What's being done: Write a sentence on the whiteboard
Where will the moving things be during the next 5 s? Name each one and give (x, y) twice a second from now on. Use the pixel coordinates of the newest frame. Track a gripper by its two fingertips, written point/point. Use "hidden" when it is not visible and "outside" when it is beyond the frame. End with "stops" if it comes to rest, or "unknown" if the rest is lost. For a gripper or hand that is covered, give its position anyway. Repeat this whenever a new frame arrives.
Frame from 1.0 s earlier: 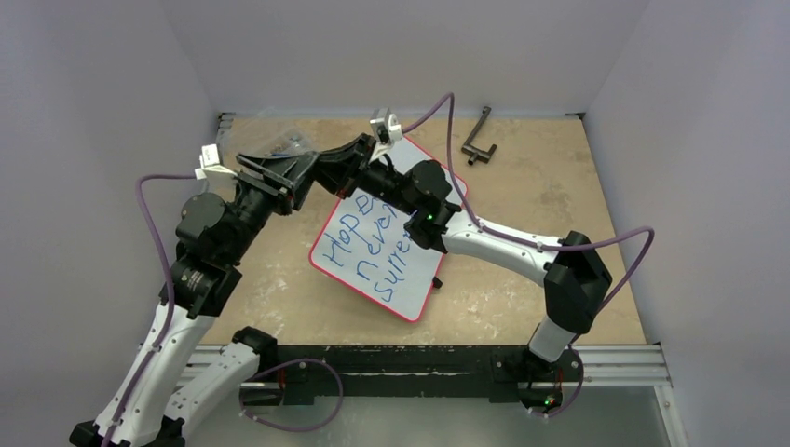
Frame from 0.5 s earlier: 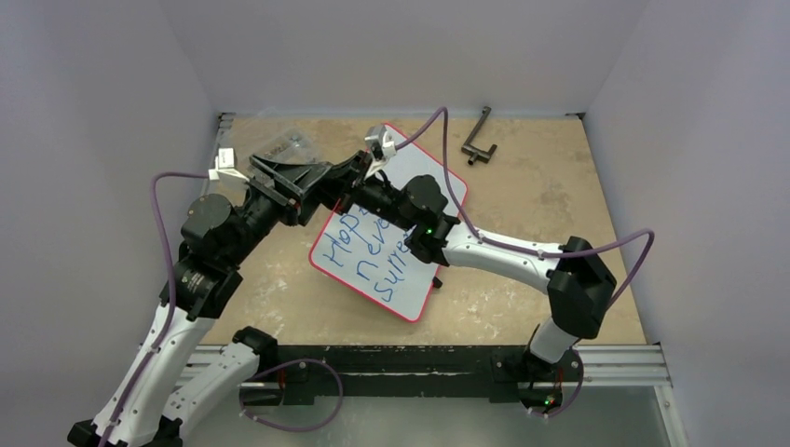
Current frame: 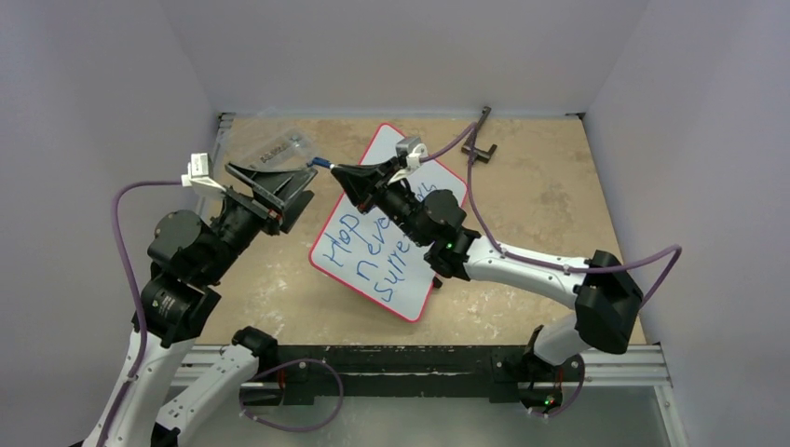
white marker with blue cap: (344, 172) (414, 186) (459, 205) hidden hidden hidden hidden hidden hidden (474, 256) (474, 256)
robot's left gripper: (312, 191)/(315, 169) (299, 209)/(312, 188) (266, 224)/(295, 207) (263, 229)/(295, 213) (262, 232)/(295, 217) (262, 234)/(295, 219) (260, 235)/(295, 222) (260, 235)/(296, 223) (259, 230)/(297, 220) (246, 220)/(289, 212) (238, 216)/(279, 209)
robot's right gripper: (335, 167)/(337, 166) (409, 168)/(411, 168) (465, 224)/(468, 224) (478, 255)/(481, 255) (468, 269)/(471, 270) (473, 270)/(475, 270) (474, 250)/(499, 252) (476, 238)/(509, 241) (465, 229)/(498, 231) (459, 218)/(495, 217) (455, 215)/(491, 211)

